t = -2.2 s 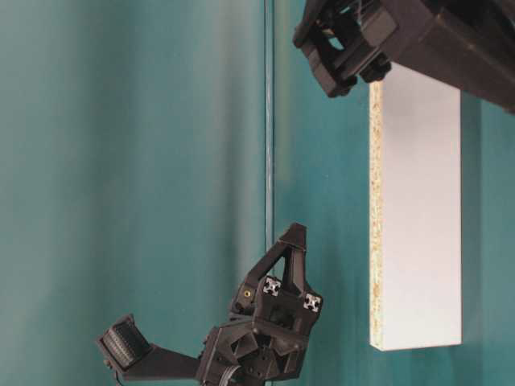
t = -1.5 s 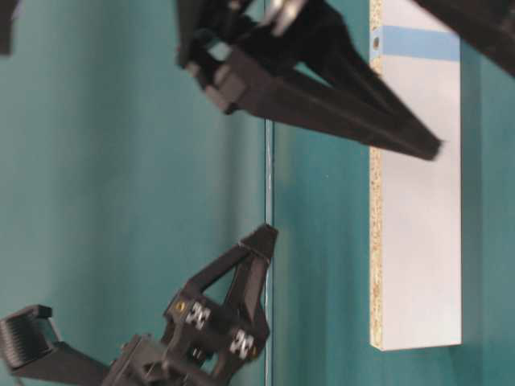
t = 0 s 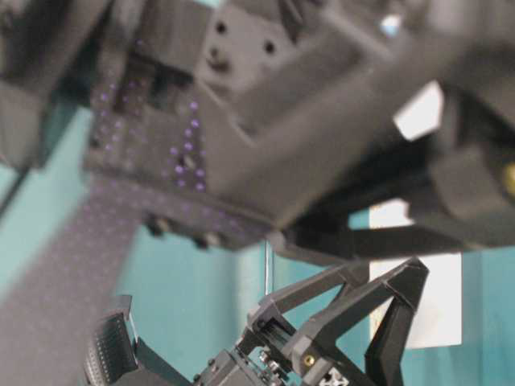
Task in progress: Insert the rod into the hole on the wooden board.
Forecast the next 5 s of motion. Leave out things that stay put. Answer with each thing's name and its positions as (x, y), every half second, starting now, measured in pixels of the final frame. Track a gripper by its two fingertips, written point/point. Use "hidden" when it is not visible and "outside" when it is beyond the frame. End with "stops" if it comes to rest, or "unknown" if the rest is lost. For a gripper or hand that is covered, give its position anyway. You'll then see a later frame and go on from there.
left gripper: (422, 262)/(364, 259) (422, 264)/(364, 259) (422, 264)/(364, 259) (422, 265)/(364, 260) (422, 265)/(365, 261) (422, 265)/(365, 261) (422, 265)/(365, 261) (423, 266)/(365, 261) (423, 267)/(366, 262) (424, 267)/(366, 262) (429, 271)/(369, 264)

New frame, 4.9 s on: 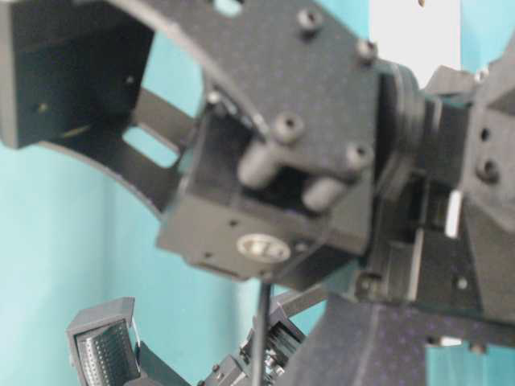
small wooden dowel rod: hidden hidden (373, 285) (341, 252) (288, 196) (266, 159) (260, 134) (269, 121) (293, 94) (303, 80) (333, 60)
left gripper: (426, 269)/(368, 263) (439, 278)/(373, 265) (445, 284)/(376, 268) (447, 282)/(381, 271) (447, 276)/(387, 272) (438, 263)/(390, 260) (431, 255)/(393, 253) (431, 256)/(396, 255) (426, 255)/(407, 256) stops
right gripper: outside outside (381, 312)/(370, 309) (345, 278)/(335, 278) (284, 222)/(276, 226) (260, 181)/(251, 186) (253, 153)/(245, 158) (262, 139)/(254, 144) (284, 111)/(276, 117) (293, 95)/(285, 101) (323, 74)/(314, 80)

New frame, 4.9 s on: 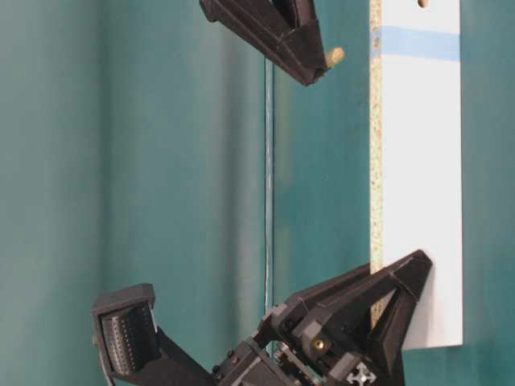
small wooden dowel rod: (330, 61) (345, 57) (360, 52) (366, 52) (366, 54) (367, 53) (368, 51) (363, 32) (350, 42) (352, 51) (366, 50)
right gripper: (319, 76)/(311, 81) (335, 70)/(325, 76) (350, 65)/(340, 72) (358, 66)/(348, 72) (358, 68)/(347, 74) (359, 67)/(348, 73) (360, 65)/(351, 72) (352, 42)/(342, 48) (339, 52)/(329, 58) (341, 62)/(331, 67) (358, 63)/(348, 69)

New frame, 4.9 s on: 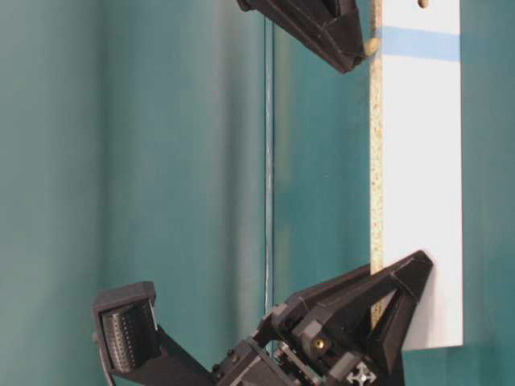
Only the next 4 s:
right gripper: (358, 63)/(348, 69) (359, 63)/(349, 70) (354, 57)/(343, 63) (351, 48)/(340, 55) (359, 50)/(348, 57) (369, 55)/(357, 61) (374, 50)/(356, 62) (367, 30)/(338, 50) (358, 14)/(326, 38)

